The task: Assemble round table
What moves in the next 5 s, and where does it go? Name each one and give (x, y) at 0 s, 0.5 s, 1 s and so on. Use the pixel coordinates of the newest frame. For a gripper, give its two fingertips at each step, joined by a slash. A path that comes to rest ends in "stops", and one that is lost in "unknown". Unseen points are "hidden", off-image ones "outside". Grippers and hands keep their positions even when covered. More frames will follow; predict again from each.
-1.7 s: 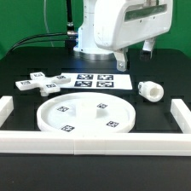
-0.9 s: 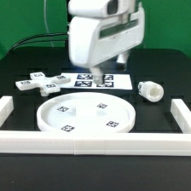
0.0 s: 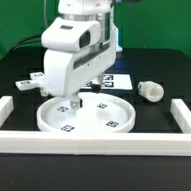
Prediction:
white round tabletop: (86, 115) (86, 115) (86, 115) (85, 115) (104, 118) (113, 118) (122, 118) (129, 118) stops
gripper: (77, 109)/(93, 95) (77, 120)/(93, 105) (81, 119)/(91, 109) (81, 119)/(91, 109) (99, 121)/(109, 111) (118, 121)/(127, 111) (125, 121)/(133, 111) (122, 123)/(135, 109) (116, 103)/(134, 90) (141, 91)/(165, 84) (142, 90)/(165, 82)

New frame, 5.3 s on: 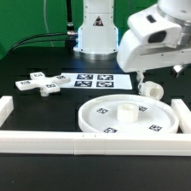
white round tabletop: (129, 118) (129, 118) (129, 118) (129, 118) (129, 118) (129, 118) (119, 115) stops
white cylindrical table leg: (151, 91) (151, 91) (151, 91) (151, 91) (151, 91) hidden hidden (151, 73) (153, 67) (151, 65) (147, 64)
gripper: (144, 83)/(170, 78) (147, 83)/(173, 79) (142, 85)/(169, 83) (137, 85)/(163, 84) (137, 90)/(163, 88) (137, 94)/(163, 92) (142, 93)/(158, 92) (146, 88)/(162, 86) (147, 67)/(165, 65) (147, 72)/(165, 67) (146, 69)/(165, 66)

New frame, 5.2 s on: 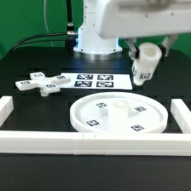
white cylindrical table leg: (146, 63) (138, 66) (125, 70) (124, 73) (122, 75) (121, 79) (120, 83) (119, 87) (117, 88) stops
gripper: (142, 64)/(162, 61) (128, 55)/(150, 53) (115, 56)/(136, 55) (112, 56)/(133, 56) (112, 60)/(132, 60) (114, 68)/(134, 67) (111, 71)/(131, 70) (110, 76)/(130, 75) (105, 75)/(134, 74) (102, 59)/(134, 57) (99, 66)/(131, 64)

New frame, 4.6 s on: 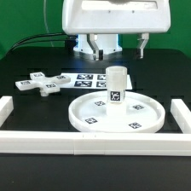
white round tabletop: (117, 113) (117, 113) (117, 113) (116, 113) (117, 113) (118, 113) (122, 114) (126, 115) (127, 116) stops
white cylindrical table leg: (116, 88) (116, 88) (116, 88) (116, 88) (117, 88) (117, 88) (121, 89) (125, 89) (127, 90) stops
gripper: (102, 59)/(134, 58) (101, 67)/(132, 64) (104, 75)/(135, 71) (103, 77)/(129, 74) (107, 77)/(126, 75) (107, 77)/(128, 76) (110, 76)/(129, 77) (119, 75)/(132, 78) (118, 75)/(137, 79) (114, 77)/(144, 78) (113, 79)/(147, 76)

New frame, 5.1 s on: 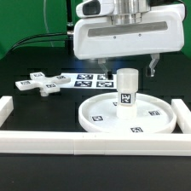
gripper: (113, 79)/(146, 76) (114, 80)/(144, 75) (119, 83)/(139, 75) (120, 84)/(131, 75) (122, 82)/(129, 77) (120, 82)/(133, 77) (119, 81)/(140, 79) (117, 80)/(139, 80) (118, 79)/(135, 80) (124, 78)/(135, 80) (128, 78)/(134, 81)

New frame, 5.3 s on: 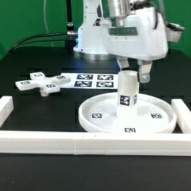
gripper: (128, 76)/(142, 81) (123, 78)/(149, 80) (122, 79)/(155, 78) (119, 82)/(151, 78) (124, 84)/(147, 78) (125, 85)/(141, 78) (133, 86)/(134, 78) (132, 84)/(132, 79) (132, 84)/(133, 79) (127, 82)/(141, 79) (123, 82)/(143, 80)

